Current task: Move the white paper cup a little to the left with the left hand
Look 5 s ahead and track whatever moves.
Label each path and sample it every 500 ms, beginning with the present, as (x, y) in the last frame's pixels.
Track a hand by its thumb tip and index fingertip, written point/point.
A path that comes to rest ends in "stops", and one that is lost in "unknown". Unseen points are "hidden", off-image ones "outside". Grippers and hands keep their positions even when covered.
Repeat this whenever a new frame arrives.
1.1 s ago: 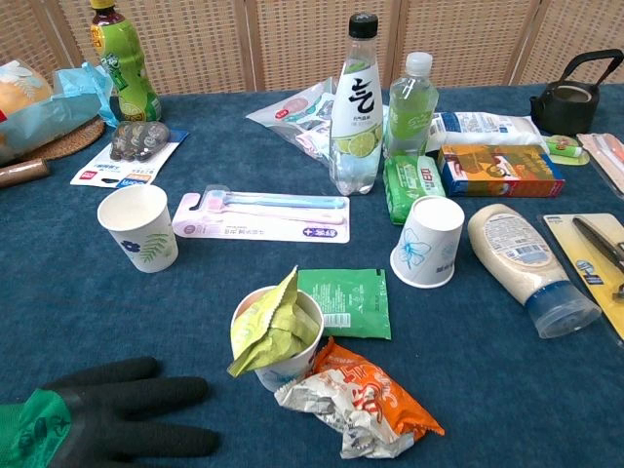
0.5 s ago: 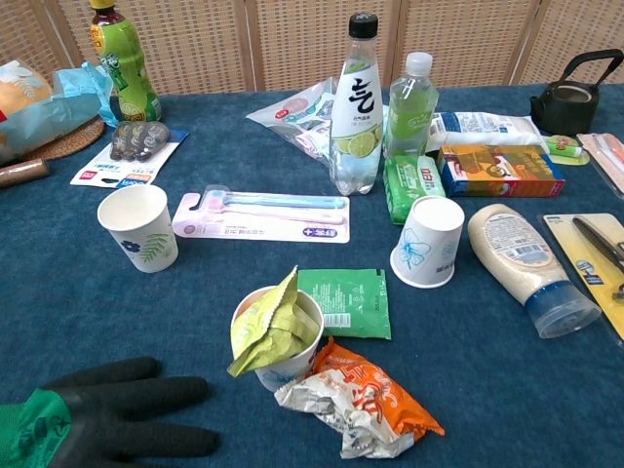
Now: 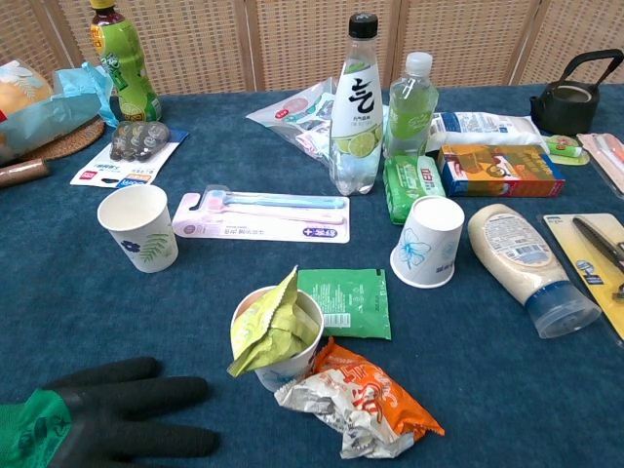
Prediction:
white paper cup with floral print: (139, 226) (139, 226) (139, 226) (130, 218) (75, 205) (29, 224) (33, 248) (43, 254) stops
left robot hand: outside (80, 240)/(124, 151) (110, 246)/(148, 176) (117, 237)/(146, 177) (58, 222)/(98, 165) (9, 240)/(57, 192) (0, 265)/(82, 212) (10, 265)/(94, 195) (0, 269)/(49, 199) (0, 277)/(46, 211) (7, 280)/(55, 218)

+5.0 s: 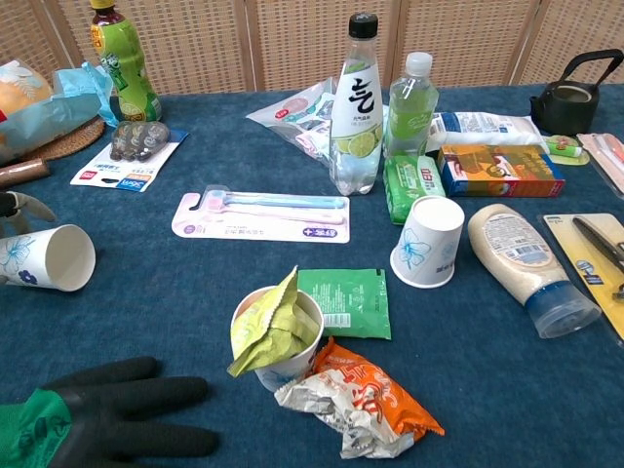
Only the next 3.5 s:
white paper cup with floral print: (42, 257) (29, 226) (13, 208) (19, 218) (37, 241) (43, 250) stops
left robot hand: (7, 280)/(55, 218) (0, 247)/(35, 196) (0, 216)/(19, 174) (0, 207)/(45, 172) (0, 207)/(89, 176) (0, 170)/(77, 140) outside outside

